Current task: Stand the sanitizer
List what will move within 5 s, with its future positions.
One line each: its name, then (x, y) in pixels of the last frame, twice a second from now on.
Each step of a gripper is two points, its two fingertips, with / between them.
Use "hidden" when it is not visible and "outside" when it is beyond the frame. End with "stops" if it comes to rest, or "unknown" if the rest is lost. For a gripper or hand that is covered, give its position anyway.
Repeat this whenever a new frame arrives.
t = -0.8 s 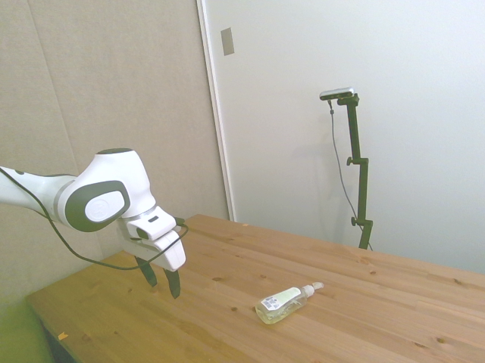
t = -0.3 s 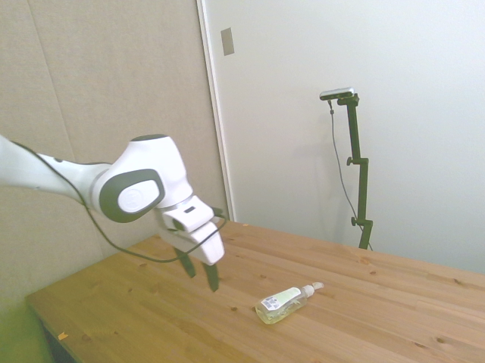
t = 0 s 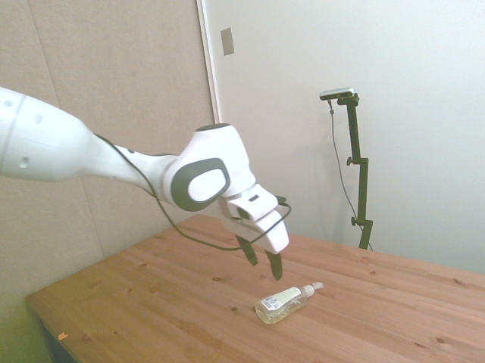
clear sanitizer pump bottle: (285, 304) (285, 304) (285, 304) (285, 304) (285, 304) (285, 304) (285, 304) (289, 300) (305, 280) (319, 257) (321, 251)
gripper: (282, 274)/(260, 261) (318, 280)/(297, 266) (327, 289)/(306, 275) (325, 295)/(305, 280) (328, 293)/(308, 278) (326, 295)/(307, 280) (323, 295)/(311, 285) (321, 291)/(319, 289) (342, 251)/(341, 251) (340, 228)/(340, 227) (327, 222)/(327, 222)

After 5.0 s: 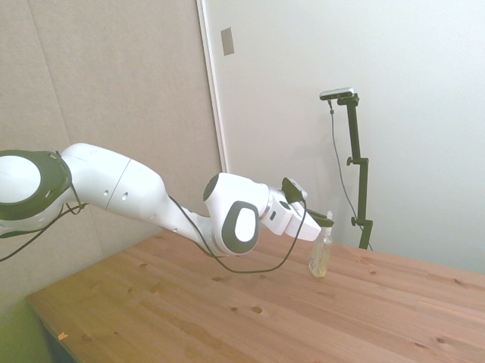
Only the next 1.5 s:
gripper: (329, 222)/(328, 222) (324, 223)/(323, 222) (322, 226)/(317, 221) (317, 235)/(307, 225)

